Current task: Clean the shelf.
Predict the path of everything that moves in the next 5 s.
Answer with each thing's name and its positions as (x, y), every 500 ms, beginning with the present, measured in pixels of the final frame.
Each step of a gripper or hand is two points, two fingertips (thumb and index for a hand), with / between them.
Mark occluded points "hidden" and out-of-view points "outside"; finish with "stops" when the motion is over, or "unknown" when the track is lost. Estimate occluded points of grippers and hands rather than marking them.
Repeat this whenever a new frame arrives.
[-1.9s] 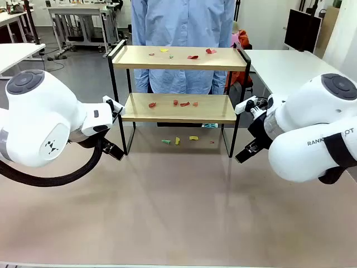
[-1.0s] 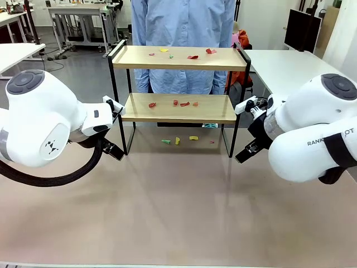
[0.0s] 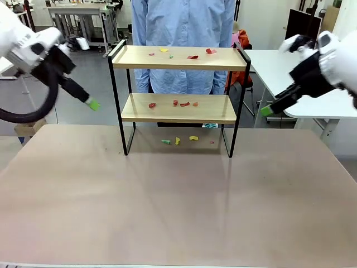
teal microfiber duster: (210, 124) (210, 124) (210, 124) (210, 124) (210, 124) (210, 124) (210, 124) (210, 124) (210, 124) (250, 91) (276, 71)
robot's left gripper: (96, 109)/(91, 103) (74, 115)/(82, 107) (71, 114)/(79, 106) (65, 107)/(76, 104) (68, 107)/(81, 102) (62, 108)/(77, 97) (69, 105)/(78, 92) stops
robot's right gripper: (277, 101)/(263, 113) (298, 108)/(296, 123) (297, 106)/(295, 121) (301, 99)/(302, 113) (300, 101)/(304, 113) (298, 101)/(306, 112) (297, 100)/(305, 110) stops

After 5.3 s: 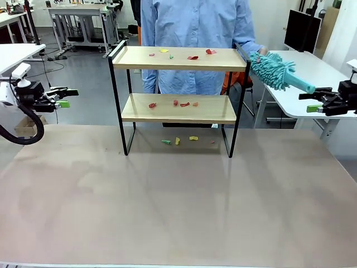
teal microfiber duster: (279, 72) (278, 70) (273, 65) (271, 65) (271, 64) (271, 65) (272, 65) (273, 65) stops
human hand: (258, 61)/(267, 58) (259, 58)/(267, 55) (254, 53)/(263, 49) (251, 52)/(259, 49) (250, 52)/(259, 48) (250, 52)/(260, 48) (252, 52)/(261, 48) stops
robot's right gripper: (299, 99)/(307, 109) (299, 99)/(307, 109) (305, 92)/(312, 101) (342, 35)/(340, 38) (321, 32)/(305, 34) (311, 40)/(293, 43) (306, 47)/(287, 50) (298, 73)/(275, 75) (302, 77)/(278, 79) (302, 76)/(280, 78) (299, 79)/(285, 80)

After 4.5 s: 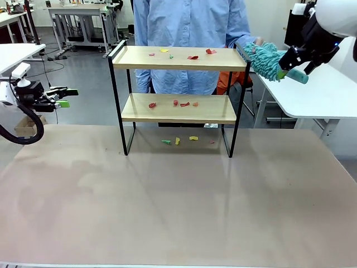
teal microfiber duster: (274, 63) (275, 63) (276, 62) (277, 64) (277, 66) (277, 66) (292, 79) (311, 105) (311, 143) (296, 168) (281, 179)
robot's right gripper: (302, 76)/(280, 78) (299, 79)/(285, 80) (294, 79)/(290, 79) (296, 79)/(292, 80) (297, 81)/(293, 81) (297, 81)/(293, 81) (313, 87)/(309, 87) outside outside (353, 150)/(356, 152) (339, 155)/(341, 158)

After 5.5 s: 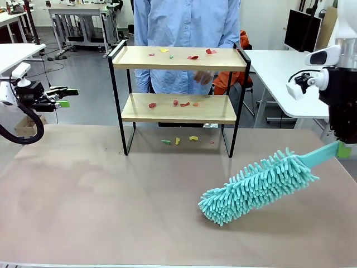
teal microfiber duster: (281, 179) (281, 179) (281, 179) (281, 179) (244, 157) (200, 129) (170, 111) (166, 109) (156, 102) (152, 98) (148, 96)
human hand: (195, 78)/(197, 82) (190, 92)/(189, 98) (189, 92)/(189, 98) (189, 92)/(189, 98) (189, 80)/(193, 85) outside outside outside outside outside outside
robot's right gripper: (339, 155)/(342, 157) (339, 155)/(342, 157) (339, 155)/(342, 157) (339, 155)/(342, 157) (307, 149)/(308, 151) (233, 135)/(229, 135) (197, 134)/(192, 134) (197, 131)/(193, 131) (172, 127)/(167, 126) (155, 120)/(150, 119) (146, 116)/(142, 115)

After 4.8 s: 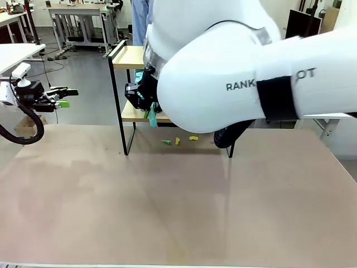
teal microfiber duster: (150, 96) (146, 97) (144, 102) (145, 104) (158, 105) (182, 106) (211, 106) (230, 104) (229, 104) (206, 102) (196, 127)
robot's right gripper: (150, 116)/(145, 115) (141, 116)/(136, 115) (137, 127)/(132, 127) (137, 129)/(132, 129) (151, 131)/(147, 131) (179, 135)/(175, 134) (214, 134)/(210, 133) (237, 131)/(233, 130) (234, 131)/(230, 130) (221, 123)/(217, 123) (229, 150)/(226, 151)

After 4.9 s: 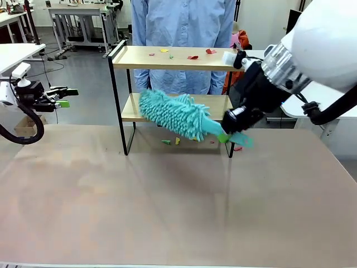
teal microfiber duster: (189, 118) (226, 164) (257, 175) (287, 187) (287, 187) (287, 187) (287, 187) (287, 187) (287, 187) (288, 183) (288, 140)
human hand: outside outside outside outside outside (184, 81)/(186, 85) (149, 34)/(144, 35) (149, 43)/(145, 47) (149, 43)/(145, 47) (148, 43)/(144, 47) (183, 39)/(183, 45)
robot's right gripper: (222, 142)/(219, 142) (276, 177)/(274, 178) (351, 196)/(349, 198) (356, 198)/(356, 199) (356, 198)/(355, 199) (356, 198)/(355, 199) (356, 198)/(355, 199) (356, 198)/(355, 199) (356, 198)/(355, 199) (356, 197)/(356, 199) outside

